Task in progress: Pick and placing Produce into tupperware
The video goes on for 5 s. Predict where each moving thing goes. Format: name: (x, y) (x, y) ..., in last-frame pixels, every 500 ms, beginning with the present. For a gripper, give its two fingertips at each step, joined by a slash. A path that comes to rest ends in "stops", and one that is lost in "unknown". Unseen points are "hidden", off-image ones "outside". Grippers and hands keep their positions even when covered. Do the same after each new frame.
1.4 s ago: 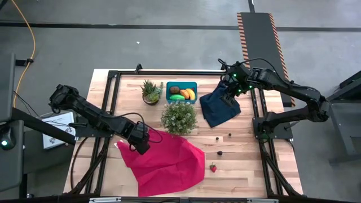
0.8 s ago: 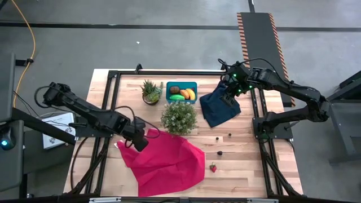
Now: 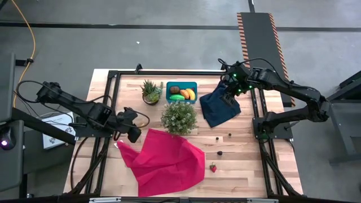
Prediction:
yellow fruit slice: hidden hidden hidden (134, 103) (130, 95) (122, 86) (119, 84) (118, 80) (117, 76) (117, 74) (132, 69)
robot's left gripper: (140, 130)/(141, 130) (139, 120)/(139, 120) (136, 112)/(137, 113) (135, 104)/(136, 105) (132, 95)/(132, 96) (125, 87)/(125, 88) (123, 84)/(123, 85) (122, 82)/(122, 83) (119, 77)/(120, 77) (119, 73)/(119, 74) (134, 70)/(134, 71)
robot's right gripper: (220, 98)/(224, 92) (220, 98)/(224, 91) (220, 98)/(224, 91) (219, 97)/(223, 91) (217, 95)/(221, 90) (217, 93)/(222, 88) (216, 91)/(221, 86) stops

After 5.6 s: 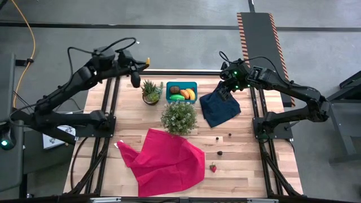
yellow fruit slice: (148, 63) (157, 65) (165, 65) (171, 67) (176, 72) hidden hidden hidden hidden (179, 91) (179, 91)
robot's left gripper: (147, 63)/(148, 64) (157, 66)/(157, 67) (164, 66)/(164, 67) (169, 69)/(169, 70) (174, 73)/(174, 73) (175, 80)/(175, 80) (178, 88)/(178, 88) (178, 89)/(178, 90) (177, 88)/(178, 90) (178, 86)/(179, 88) (178, 74)/(178, 74)

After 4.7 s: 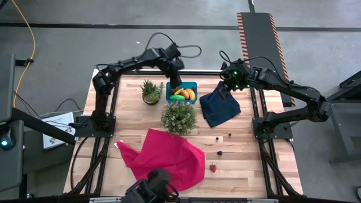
robot's left gripper: (179, 81)/(179, 82) (177, 69)/(177, 69) (169, 60)/(169, 60) (150, 53)/(150, 53) (146, 68)/(146, 68) (143, 82)/(143, 82) (138, 87)/(138, 87) (140, 92)/(140, 92) (142, 96)/(142, 96) (141, 101)/(141, 101) (139, 104)/(139, 104)
robot's right gripper: (217, 89)/(222, 83) (218, 90)/(223, 84) (219, 91)/(224, 85) (219, 91)/(224, 85) (219, 91)/(224, 85) (222, 94)/(227, 89) (223, 95)/(228, 89) (223, 95)/(228, 89) (223, 95)/(228, 89) (223, 95)/(228, 89) (227, 96)/(231, 91)

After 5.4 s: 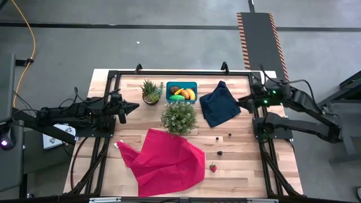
robot's left gripper: (139, 105)/(139, 105) (139, 105)/(139, 105) (139, 107)/(139, 107) (140, 108)/(140, 108) (139, 113)/(139, 113) (139, 119)/(139, 119) (138, 122)/(138, 122) stops
robot's right gripper: (235, 103)/(238, 100) (233, 110)/(234, 108) (227, 126)/(230, 123) (227, 144)/(232, 141) (224, 149)/(231, 147) (219, 154)/(227, 152) (217, 153)/(225, 152) (216, 153)/(224, 152) (214, 150)/(222, 149) (214, 151)/(223, 151) (214, 153)/(223, 152)

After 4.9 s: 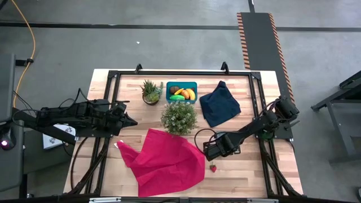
blackberry: hidden hidden hidden hidden hidden hidden hidden hidden (215, 119) (218, 106) (215, 96)
robot's left gripper: (137, 124)/(137, 124) (137, 124)/(137, 124) (137, 124)/(137, 124) (137, 124)/(137, 124) (137, 124)/(137, 124) (137, 124)/(137, 124) (137, 124)/(137, 124) (138, 123)/(138, 123) (139, 118)/(139, 118) (139, 114)/(139, 114) (139, 113)/(139, 113)
robot's right gripper: (214, 152)/(223, 152) (211, 154)/(220, 154) (210, 153)/(219, 153) (213, 154)/(218, 153) (213, 154)/(217, 153) (212, 154)/(216, 153) (211, 149)/(214, 149) (211, 138)/(214, 138) (213, 121)/(216, 119) (217, 108)/(218, 106) (217, 97)/(218, 95)

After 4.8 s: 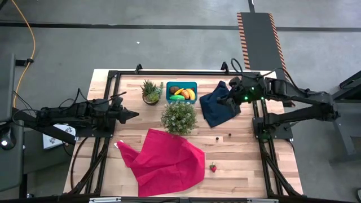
blackberry: (218, 100) (211, 90) (201, 83) (192, 79) (188, 78) (187, 81) (187, 85) (187, 87) stops
robot's right gripper: (217, 102)/(218, 99) (213, 91)/(214, 89) (201, 86)/(202, 85) (191, 81)/(192, 79) (186, 82)/(188, 80) (185, 88)/(187, 86) (187, 87)/(190, 85) (188, 85)/(191, 84) (188, 85)/(192, 83) (189, 81)/(193, 79) (204, 80)/(208, 76)

